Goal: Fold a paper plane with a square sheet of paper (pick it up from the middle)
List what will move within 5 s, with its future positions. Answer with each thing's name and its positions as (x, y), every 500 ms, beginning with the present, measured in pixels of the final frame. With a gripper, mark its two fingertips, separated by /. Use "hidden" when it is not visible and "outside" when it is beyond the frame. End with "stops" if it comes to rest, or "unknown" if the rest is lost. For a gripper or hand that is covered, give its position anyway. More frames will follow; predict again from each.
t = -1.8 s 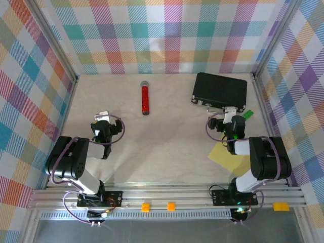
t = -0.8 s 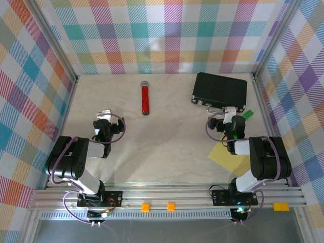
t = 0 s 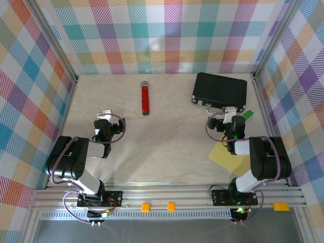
yellow paper sheet: (233, 153) (233, 153) (233, 153) (233, 153) (225, 151) (210, 148) (200, 147) (194, 149) (188, 150) (181, 154) (181, 154)
robot's left gripper: (103, 119)/(120, 118) (102, 123)/(119, 122) (91, 111)/(109, 104) (107, 131)/(120, 122) (111, 136)/(124, 128) (113, 136)/(126, 128) (112, 137)/(125, 128) (116, 136)/(128, 128) (117, 137)/(128, 129) (119, 138)/(130, 130) (132, 142)/(144, 136)
robot's right gripper: (211, 117)/(227, 116) (211, 117)/(227, 116) (224, 118)/(240, 125) (220, 135)/(232, 147) (213, 142)/(226, 154) (196, 145)/(211, 152) (177, 150)/(192, 154) (189, 141)/(204, 147) (181, 145)/(195, 151) (173, 149)/(187, 156) (177, 147)/(191, 155)

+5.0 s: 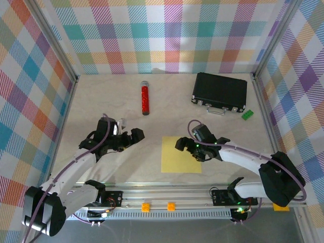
yellow paper sheet: (181, 154) (174, 152) (172, 151) (171, 151) stops
robot's left gripper: (132, 142)/(144, 136) (134, 140)/(148, 135) (145, 139)/(160, 137) (160, 145)/(178, 148) (160, 147)/(178, 150) (160, 148)/(177, 151) (160, 148)/(177, 151) (163, 146)/(180, 149) (162, 148)/(179, 151) (162, 148)/(179, 151) (162, 149)/(174, 151)
robot's right gripper: (177, 147)/(191, 155) (170, 146)/(183, 154) (187, 122)/(198, 133) (199, 127)/(209, 140) (207, 129)/(216, 142) stops

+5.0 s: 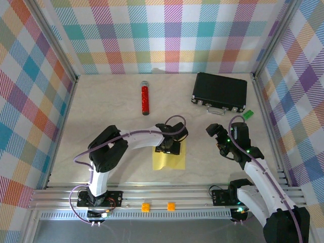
yellow paper sheet: (169, 150) (171, 149) (170, 147) (169, 146) (167, 145) (165, 145) (163, 146) stops
robot's left gripper: (162, 149)/(175, 151) (166, 146)/(174, 146) (169, 138)/(175, 135) (165, 141)/(171, 138) (162, 145)/(168, 141) (156, 146)/(168, 142) (150, 145)/(161, 145) (148, 146)/(159, 146) stops
robot's right gripper: (208, 129)/(217, 143) (204, 127)/(213, 138) (198, 126)/(206, 135) (195, 128)/(202, 136) (193, 129)/(201, 137) (192, 129)/(201, 137) (188, 136)/(197, 143) (181, 145)/(189, 150) (178, 148)/(185, 152) stops

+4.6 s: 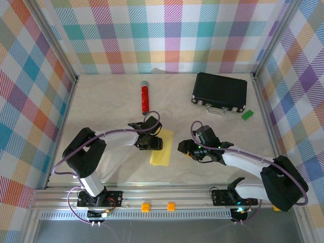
robot's right gripper: (177, 149)/(184, 153) (176, 149)/(183, 153) (176, 148)/(182, 152) (175, 148)/(182, 151) (179, 144)/(184, 147) (175, 147)/(179, 150) (168, 148)/(168, 148) (167, 151)/(167, 151) (168, 154)/(168, 154) stops

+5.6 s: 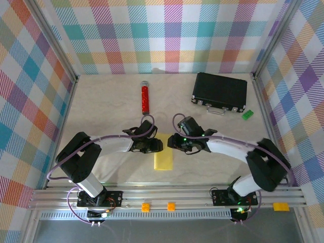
robot's right gripper: (168, 145)/(173, 146) (179, 144)/(184, 146) (180, 146)/(185, 148) (179, 146)/(185, 148) (179, 147)/(185, 149) (178, 147)/(184, 149) (176, 147)/(182, 149) (174, 149)/(178, 150) (170, 152)/(170, 152) (166, 152)/(166, 152) (166, 153)/(166, 153)

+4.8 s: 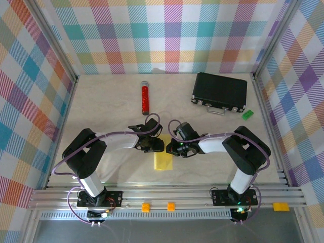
robot's left gripper: (153, 149)/(161, 149) (153, 147)/(161, 147) (150, 141)/(158, 140) (152, 139)/(157, 138) (162, 140)/(162, 140) (163, 146)/(163, 146) (161, 150)/(161, 150) (159, 151)/(159, 151) (159, 146)/(160, 146) (159, 145)/(159, 145) (160, 141)/(160, 141)

